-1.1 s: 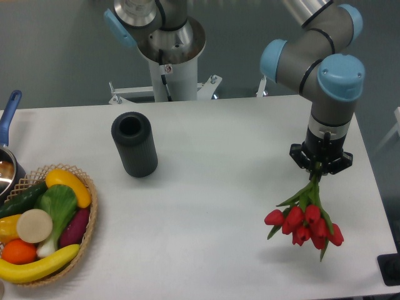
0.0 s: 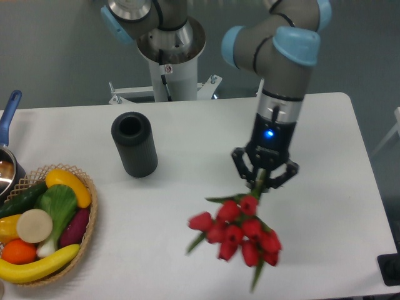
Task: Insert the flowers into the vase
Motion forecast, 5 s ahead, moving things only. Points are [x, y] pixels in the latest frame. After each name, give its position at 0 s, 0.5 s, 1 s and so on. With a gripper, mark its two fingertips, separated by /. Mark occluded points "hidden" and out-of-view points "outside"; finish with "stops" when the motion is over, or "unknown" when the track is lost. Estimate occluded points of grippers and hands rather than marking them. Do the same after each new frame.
red tulip bouquet: [238, 231] [148, 164] [97, 100] [82, 75] [82, 74] [83, 79] [86, 92] [93, 115] [106, 124] [115, 120] [116, 119]
gripper: [257, 200]/[257, 200] [175, 163]/[175, 163] [125, 119]/[125, 119] [106, 100]/[106, 100] [106, 98]/[106, 98] [108, 105]/[106, 104] [112, 116]/[109, 113] [117, 127]/[111, 120] [137, 133]/[112, 108] [153, 126]/[125, 104] [211, 112]/[176, 100]

